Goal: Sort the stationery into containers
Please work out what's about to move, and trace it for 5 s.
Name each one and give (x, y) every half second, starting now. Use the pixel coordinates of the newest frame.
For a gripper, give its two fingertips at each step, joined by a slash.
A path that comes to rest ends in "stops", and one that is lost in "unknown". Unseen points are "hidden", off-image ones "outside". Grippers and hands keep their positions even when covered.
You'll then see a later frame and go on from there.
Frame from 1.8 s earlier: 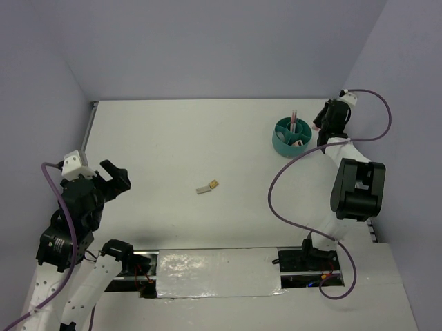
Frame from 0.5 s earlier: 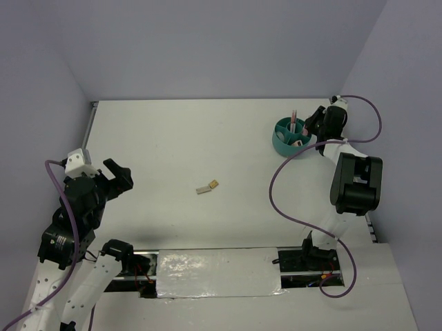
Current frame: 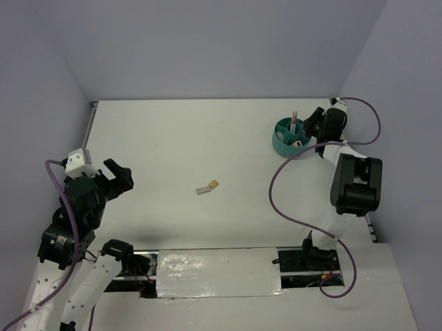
robot's left gripper: (104, 178)/(128, 168) (104, 178)/(129, 169) (105, 177)/(130, 169) (120, 176)/(144, 168) (171, 191)/(194, 189) (188, 187)/(208, 192) (192, 182)/(208, 192) (200, 184)/(203, 186) (199, 185)/(203, 187) (209, 182)/(212, 185) (211, 182)/(214, 186)
robot's right gripper: (305, 121)/(311, 124) (303, 117)/(314, 123) (305, 101)/(319, 109) (228, 142)/(249, 137) (228, 173)/(249, 166) (241, 167)/(264, 161) (241, 171)/(263, 161) (245, 170)/(267, 159) (244, 168)/(266, 158) (242, 158)/(259, 158) (213, 182)/(224, 180)

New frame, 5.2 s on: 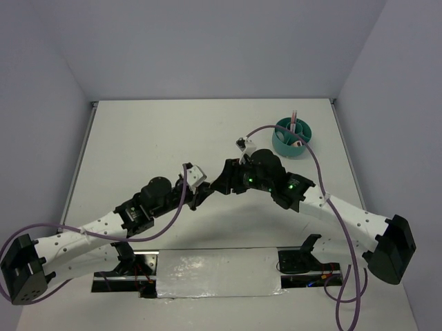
robot's left gripper: (211, 185)/(214, 189) (212, 187)/(215, 191) (191, 167)/(212, 179) (159, 171)/(185, 173) (155, 178)/(180, 181) (158, 180)/(183, 183) (159, 180)/(184, 184) (172, 178)/(196, 182) (192, 179)/(210, 186) (204, 178)/(218, 188) (212, 182)/(221, 189)
robot's right gripper: (211, 186)/(221, 184) (211, 186)/(215, 185) (222, 169)/(223, 169) (278, 103)/(279, 104) (286, 107)/(287, 107) (287, 113)/(289, 113) (284, 112)/(294, 115) (260, 115)/(282, 118) (248, 137)/(270, 134) (243, 142)/(264, 137) (242, 143)/(263, 138)

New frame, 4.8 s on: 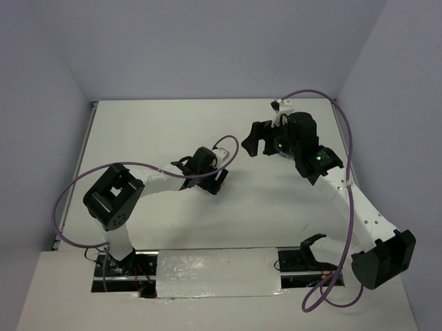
small yellow eraser: (220, 184) hidden hidden hidden (222, 183) (221, 185) (221, 186) (223, 177) (225, 167) hidden hidden
robot's left gripper: (205, 179)/(219, 188) (217, 182)/(225, 189) (221, 183)/(223, 185) (221, 169)/(223, 171) (221, 183)/(221, 186) (220, 186)/(220, 190) (221, 186)/(222, 190) (219, 172)/(223, 193) (154, 147)/(179, 147) (148, 177)/(172, 182) (151, 179)/(173, 187)
robot's right gripper: (243, 143)/(263, 138) (242, 143)/(262, 138) (243, 142)/(264, 137) (242, 153)/(255, 144) (226, 187)/(226, 173) (224, 188)/(223, 178) (223, 188)/(222, 185) (221, 185)/(221, 183) (254, 135)/(256, 135) (283, 108)/(284, 108) (286, 110)/(287, 110)

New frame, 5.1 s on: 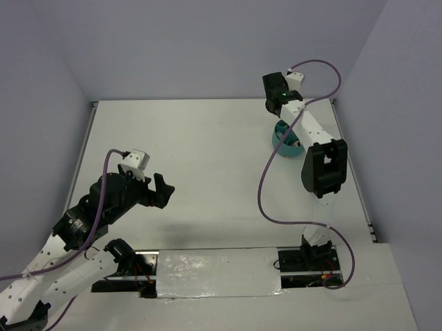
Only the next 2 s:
robot's left gripper: (151, 179)/(174, 187) (152, 179)/(175, 187) (153, 179)/(175, 188) (146, 177)/(170, 183) (99, 166)/(125, 156)
robot's right gripper: (288, 112)/(289, 113) (287, 116)/(288, 117) (282, 119)/(289, 120) (272, 113)/(290, 116) (291, 132)/(320, 133)

